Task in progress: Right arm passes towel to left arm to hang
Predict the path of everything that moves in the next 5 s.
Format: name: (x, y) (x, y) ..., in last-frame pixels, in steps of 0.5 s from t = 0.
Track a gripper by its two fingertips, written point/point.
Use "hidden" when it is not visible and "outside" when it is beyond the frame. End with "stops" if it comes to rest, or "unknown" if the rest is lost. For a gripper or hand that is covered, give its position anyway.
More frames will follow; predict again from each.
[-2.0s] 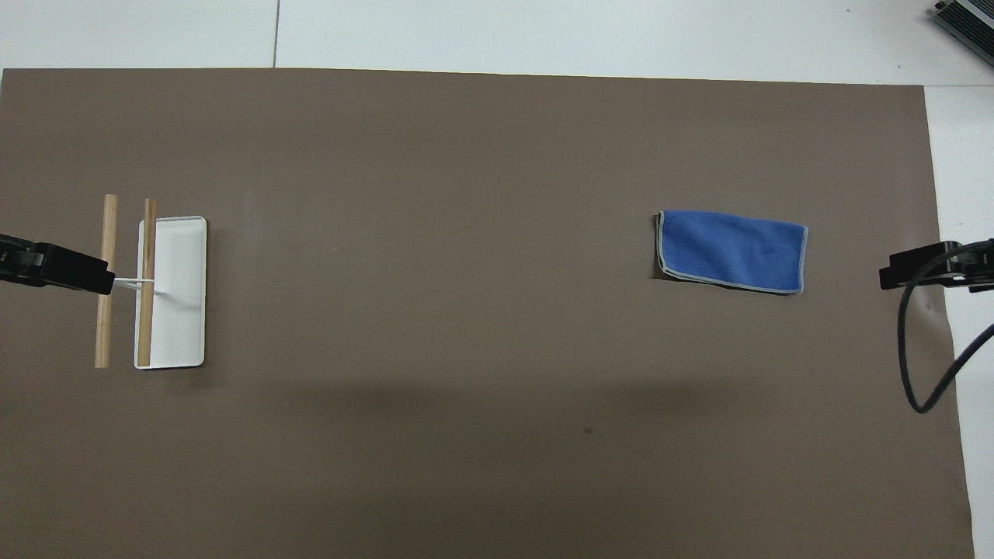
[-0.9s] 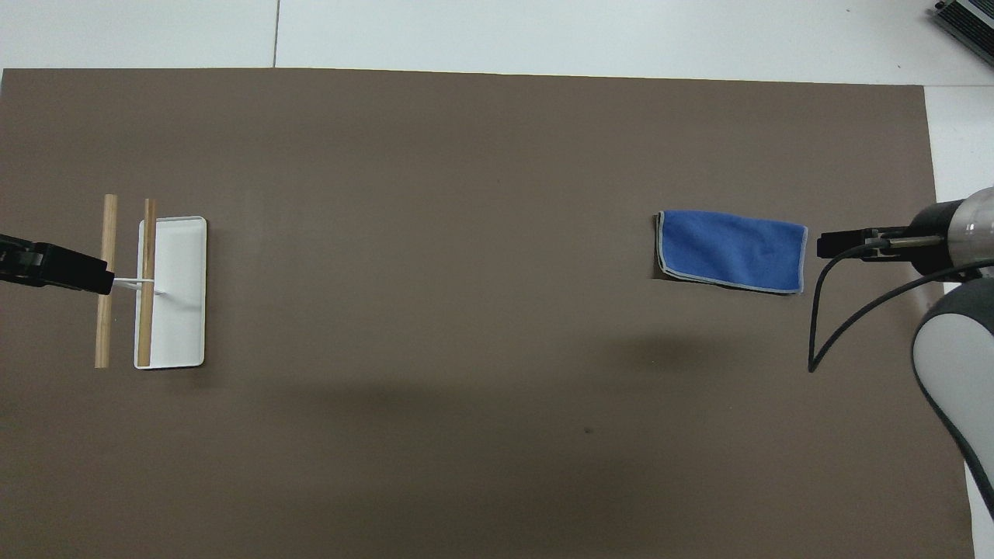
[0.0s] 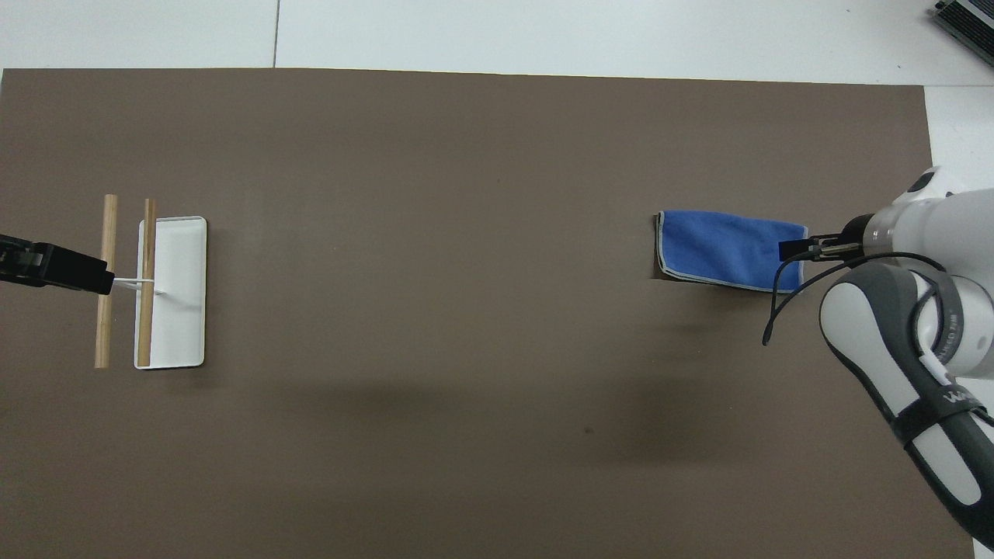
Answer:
blue towel: (731, 252) (731, 252) (732, 252) (733, 252) (734, 252) (743, 252) (748, 253) (756, 247) (790, 234) (836, 228) (819, 223)
robot's right gripper: (839, 245)/(781, 250) (832, 248)/(777, 252) (822, 256)/(769, 261) (814, 258)/(763, 262) (813, 257)/(764, 261) (796, 257)/(777, 259) (786, 259)/(786, 259) (798, 248)/(798, 248) (822, 229)/(822, 229) (873, 229)/(873, 229) (840, 224)/(840, 224)

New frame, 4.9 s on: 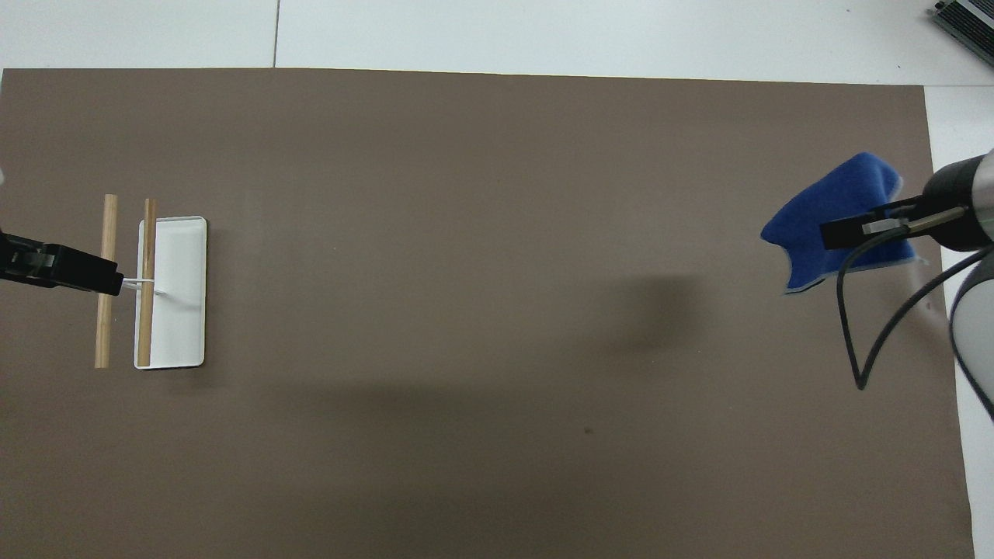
blue towel: (840, 222) (674, 227) (520, 262) (440, 283) (444, 286) (444, 286) (443, 288) (440, 289) (429, 289) (413, 290) (372, 288)
robot's left gripper: (109, 282)/(19, 269) (151, 285)/(64, 270) (214, 260)/(129, 261) (336, 210)/(257, 238) (416, 212)/(345, 261) (450, 224)/(381, 279) (449, 252)/(387, 297) (424, 291)/(409, 301) (398, 296)/(396, 297) (373, 283)/(371, 284) (340, 268)/(338, 269)
robot's right gripper: (857, 226)/(857, 226) (677, 238)/(677, 238) (478, 300)/(478, 300) (430, 307)/(430, 307) (430, 306)/(430, 306) (430, 305)/(430, 305) (430, 305)/(430, 305) (430, 305)/(430, 305) (430, 305)/(430, 305) (457, 299)/(405, 305) (493, 291)/(391, 303)

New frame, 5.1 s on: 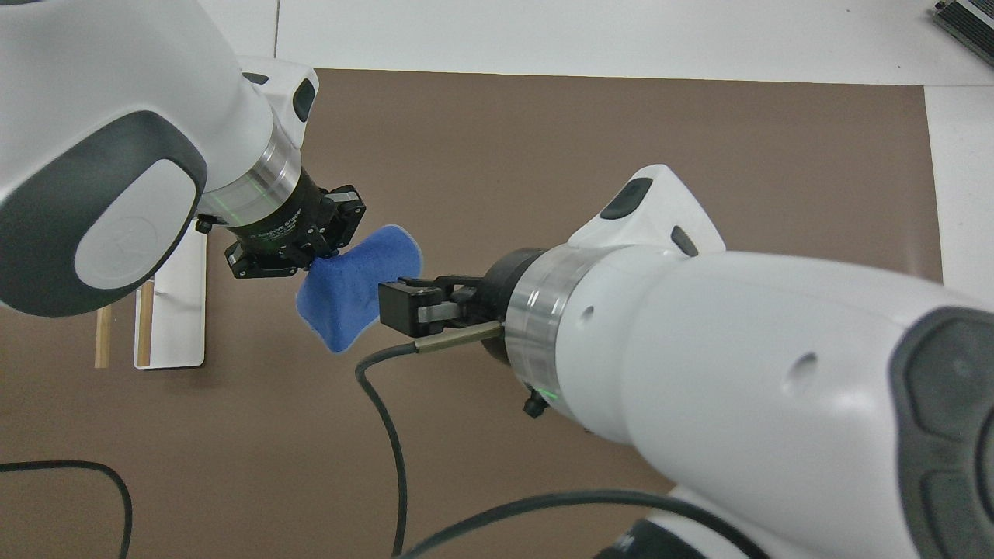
blue towel: (357, 287) (323, 271) (312, 262) (283, 243) (260, 238) (228, 229) (200, 227) (170, 236) (136, 239) (112, 238) (96, 236)
robot's left gripper: (327, 262)/(325, 263) (282, 247)/(280, 248) (282, 240)/(280, 241) (252, 222)/(251, 223) (223, 216)/(222, 217) (185, 208)/(184, 210) (151, 194)/(151, 195) (119, 210)/(119, 211) (70, 215)/(69, 216) (33, 213)/(33, 214) (10, 221)/(10, 222)
robot's right gripper: (509, 278)/(409, 286) (734, 147)/(654, 149) (923, 168)/(840, 181) (954, 266)/(866, 279) (936, 285)/(849, 297) (945, 286)/(858, 295) stops

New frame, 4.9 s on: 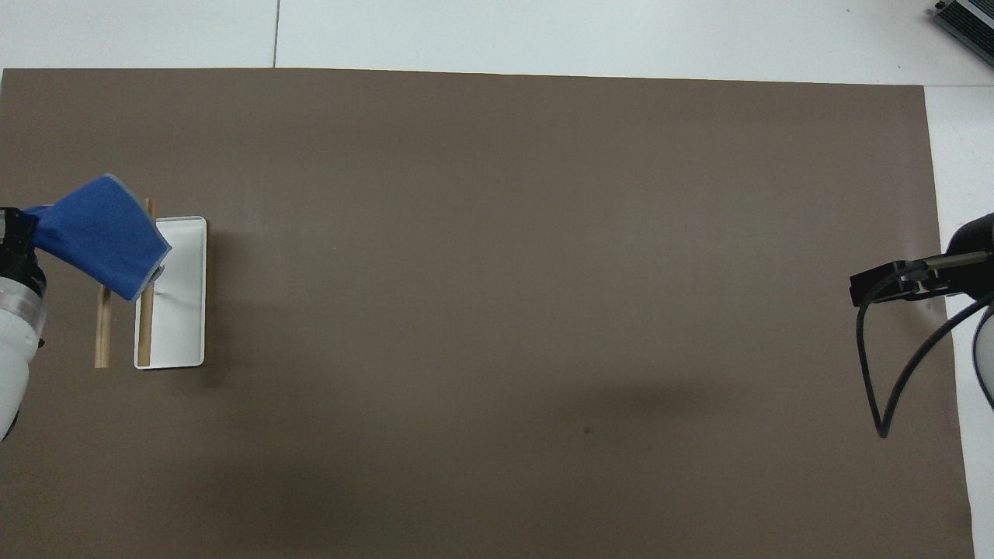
blue towel: (99, 234) (87, 239) (97, 247) (109, 249) (118, 243) (119, 230) (131, 231) (139, 239) (141, 242) stops
robot's left gripper: (18, 218)/(19, 219) outside (4, 236)/(5, 238) (21, 241)/(22, 242) (55, 235)/(57, 237) (57, 218)/(59, 220) (73, 224)/(75, 225) (84, 237)/(85, 238) (76, 240)/(89, 252) (46, 220)/(95, 269) (24, 189)/(69, 252)

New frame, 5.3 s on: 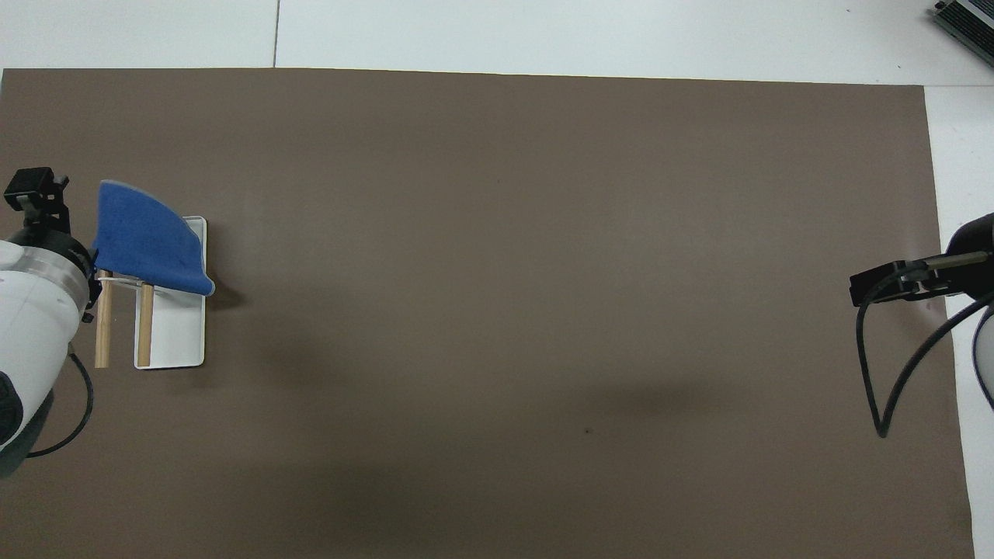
robot's left gripper: (50, 180)/(81, 247) (100, 159)/(106, 227) (93, 122)/(80, 191) (92, 94)/(58, 158) (105, 111)/(52, 165) (123, 151)/(46, 183) (127, 198)/(36, 204) (128, 224)/(38, 213) (129, 252)/(39, 239) (119, 270)/(29, 258) (114, 280)/(24, 268)

